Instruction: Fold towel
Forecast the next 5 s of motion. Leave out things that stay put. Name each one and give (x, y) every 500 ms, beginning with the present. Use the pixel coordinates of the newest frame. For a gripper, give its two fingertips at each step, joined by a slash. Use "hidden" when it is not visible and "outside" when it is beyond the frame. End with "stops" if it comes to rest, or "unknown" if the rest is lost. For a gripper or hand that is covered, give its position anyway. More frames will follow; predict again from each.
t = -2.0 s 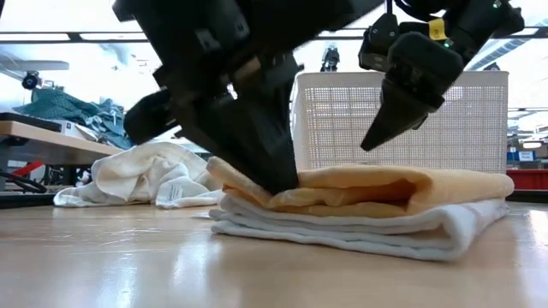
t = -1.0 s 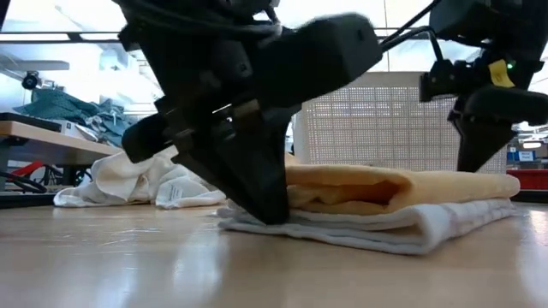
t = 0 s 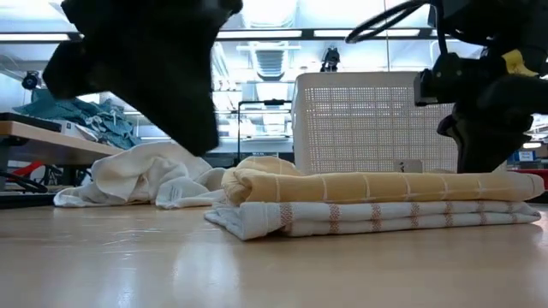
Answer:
yellow checked towel: (375, 184) (369, 183) stops
beige plaid towel: (147, 177) (147, 177) (147, 177) (147, 177) (147, 177) (147, 177) (147, 177) (152, 164) (170, 136) (165, 150) (174, 153)
robot's left gripper: (208, 159)/(214, 156) (221, 240)/(228, 238) (230, 223)/(235, 222) (170, 173)/(174, 172) (143, 129)/(147, 128) (134, 134)/(147, 134) (131, 159)/(139, 163) (176, 98)/(176, 98) outside outside outside
robot's right gripper: (460, 191)/(460, 191) (451, 190)/(451, 190) (422, 191)/(422, 191) (442, 183)/(442, 183) (446, 181)/(446, 181) (438, 178)/(438, 178) (435, 177)/(435, 177) (430, 170)/(430, 170) (364, 36)/(364, 36) outside (302, 2)/(293, 19)

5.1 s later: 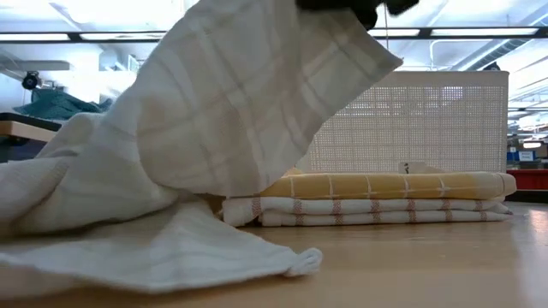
beige plaid towel: (176, 154) (235, 175) (287, 192) (286, 190) (283, 192) (283, 192) (283, 192) (281, 188) (276, 164) (274, 154) (274, 154)
robot's left gripper: outside outside (235, 77)/(247, 75) (212, 171)/(224, 171) (258, 110)/(263, 104) (205, 42)/(208, 31) (124, 165)/(126, 161) (104, 185)/(104, 185) outside outside outside
robot's right gripper: (292, 15)/(286, 28) (462, 36)/(461, 36) outside outside outside outside (545, 114)/(545, 114) (546, 108)/(546, 108) (512, 60)/(512, 60) outside outside

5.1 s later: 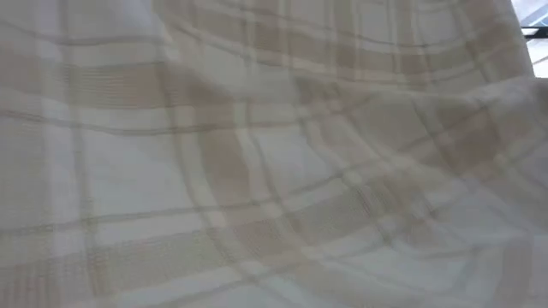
beige plaid towel: (274, 154) (305, 194) (308, 202) (308, 205) (296, 190) (277, 158) (279, 123) (283, 83) (279, 74) (283, 77) (286, 80)

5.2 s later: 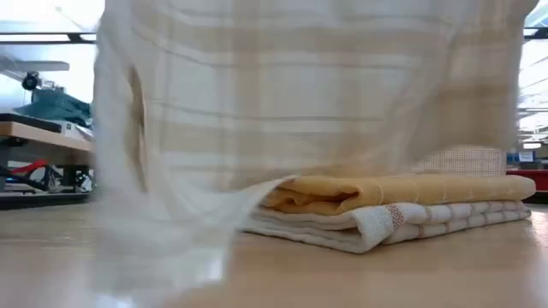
beige plaid towel: (287, 81) (273, 87) (267, 101) (274, 133) (274, 151) (274, 154) (275, 160) (279, 190) (284, 220) (282, 235) (271, 229)

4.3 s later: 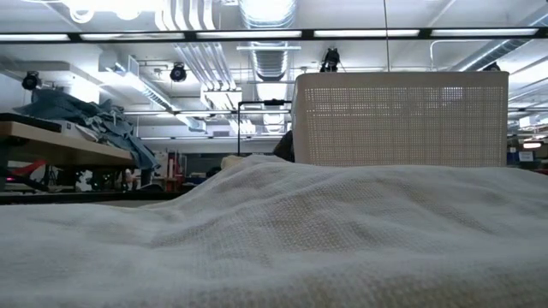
beige plaid towel: (287, 238) (275, 231) (264, 225) (253, 218) (287, 135) (343, 80) (394, 74) (395, 77) (396, 77) (398, 77) (432, 77)

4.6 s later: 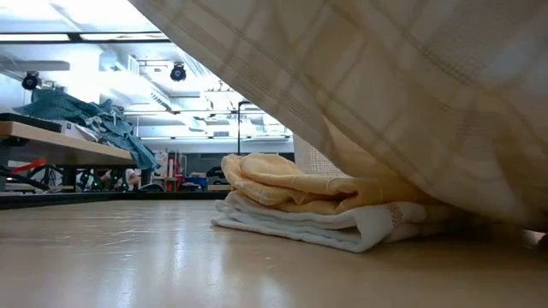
beige plaid towel: (398, 77) (441, 77) (484, 77) (503, 82) (409, 112) (313, 142) (274, 154) (274, 154) (274, 154) (274, 148) (346, 101)

